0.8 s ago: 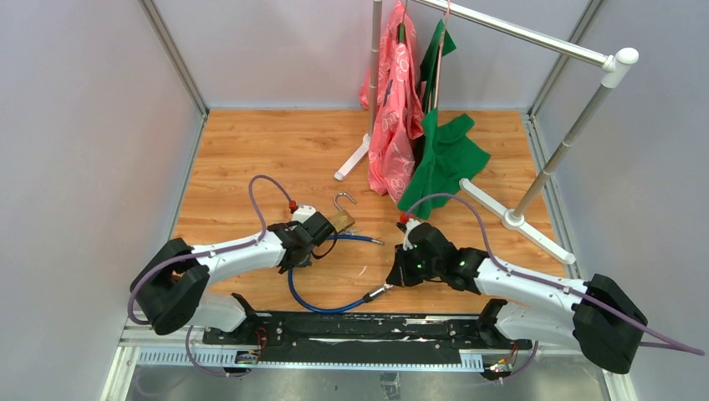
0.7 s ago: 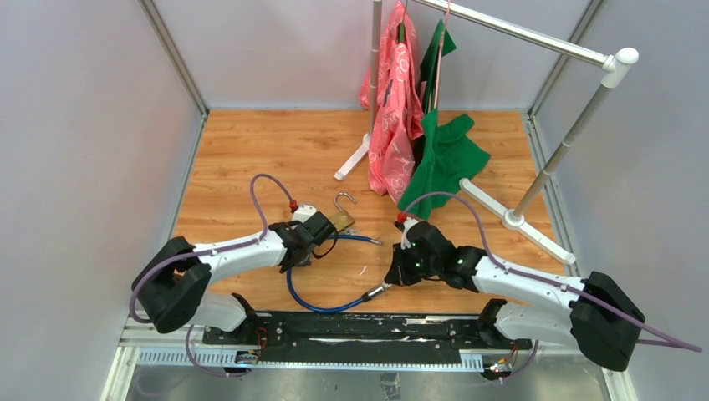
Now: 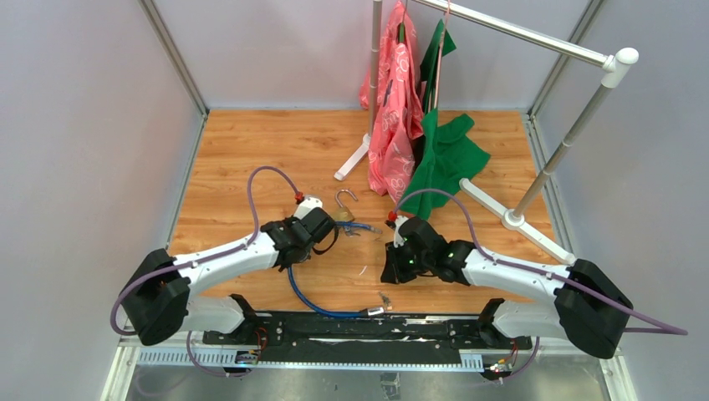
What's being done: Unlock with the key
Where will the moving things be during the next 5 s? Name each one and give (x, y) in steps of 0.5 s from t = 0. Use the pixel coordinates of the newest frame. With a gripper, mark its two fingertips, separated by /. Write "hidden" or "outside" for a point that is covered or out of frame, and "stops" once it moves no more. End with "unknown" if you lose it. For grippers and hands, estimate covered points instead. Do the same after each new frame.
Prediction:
blue cable lock: (328, 270) (327, 254) (318, 239) (310, 220) (304, 214) stops
small silver cable-lock keys: (385, 302) (382, 316) (364, 316) (346, 298) (344, 289) stops
robot's left gripper: (292, 244)/(296, 245) (300, 217)/(303, 218) (294, 197)/(297, 198) (287, 173)/(289, 174) (276, 176)/(282, 178) (246, 169)/(276, 170) (222, 188)/(252, 183) (235, 196)/(262, 193) (237, 196)/(268, 193) stops
robot's right gripper: (382, 279)/(383, 278) (379, 278)/(386, 275) (384, 275)/(391, 272) (390, 275)/(397, 272) (395, 277)/(405, 272) (389, 272)/(409, 261) (386, 255)/(410, 241) (401, 229)/(430, 217) (425, 204)/(459, 196) (453, 189)/(487, 191) (458, 202)/(490, 202)

